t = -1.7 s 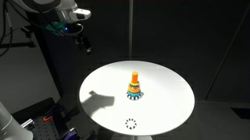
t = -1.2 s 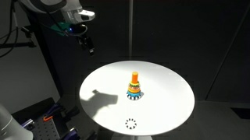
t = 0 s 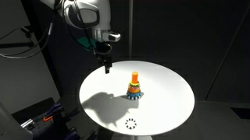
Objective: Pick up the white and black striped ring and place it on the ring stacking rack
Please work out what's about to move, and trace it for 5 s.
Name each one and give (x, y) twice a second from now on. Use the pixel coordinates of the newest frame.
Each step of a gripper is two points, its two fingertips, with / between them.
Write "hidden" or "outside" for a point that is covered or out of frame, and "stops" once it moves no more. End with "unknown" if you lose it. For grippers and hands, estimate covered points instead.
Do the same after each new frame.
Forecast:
gripper: (108, 73)/(101, 67) (115, 80)/(108, 73) (121, 83)/(114, 76) (121, 82)/(114, 75) (122, 84)/(115, 77) (128, 91)/(121, 82) (133, 104)/(126, 94) (135, 115)/(128, 104) (136, 122)/(130, 110) (136, 126)/(131, 113) (136, 129)/(131, 115)

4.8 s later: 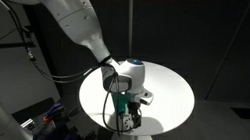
black and white striped ring: (131, 124) (131, 124) (130, 124) (130, 124) (131, 123) (132, 113) (134, 103) (134, 91) (135, 81) (135, 74) (135, 71)
gripper: (136, 128)/(131, 114) (136, 130)/(131, 116) (134, 132)/(130, 118) (134, 131)/(131, 120) (135, 129)/(132, 120) (138, 121)/(135, 111) (139, 108)/(135, 100) (139, 95)/(135, 88) (140, 84)/(136, 78) (139, 76)/(135, 71) (138, 73)/(134, 68)

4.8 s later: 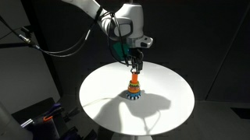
gripper: (138, 74)/(135, 68) (138, 74)/(135, 69) (139, 75)/(135, 70) (138, 76)/(135, 71) (138, 77)/(134, 71) (139, 77)/(134, 70) (139, 76)/(134, 69) (141, 76)/(136, 69) (142, 78)/(137, 71) stops

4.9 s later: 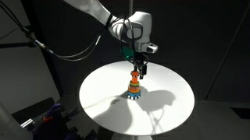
black and white striped ring: (135, 74) (135, 74) (135, 73) (135, 73) (136, 74) (135, 74) (135, 82) stops
gripper: (141, 79)/(136, 72) (141, 79)/(136, 72) (141, 78)/(136, 71) (141, 77)/(135, 70) (141, 77)/(135, 70) (141, 77)/(135, 70) (141, 78)/(136, 72) (141, 78)/(136, 72) (137, 78)/(130, 71) (133, 73)/(126, 67) (131, 68)/(124, 62)

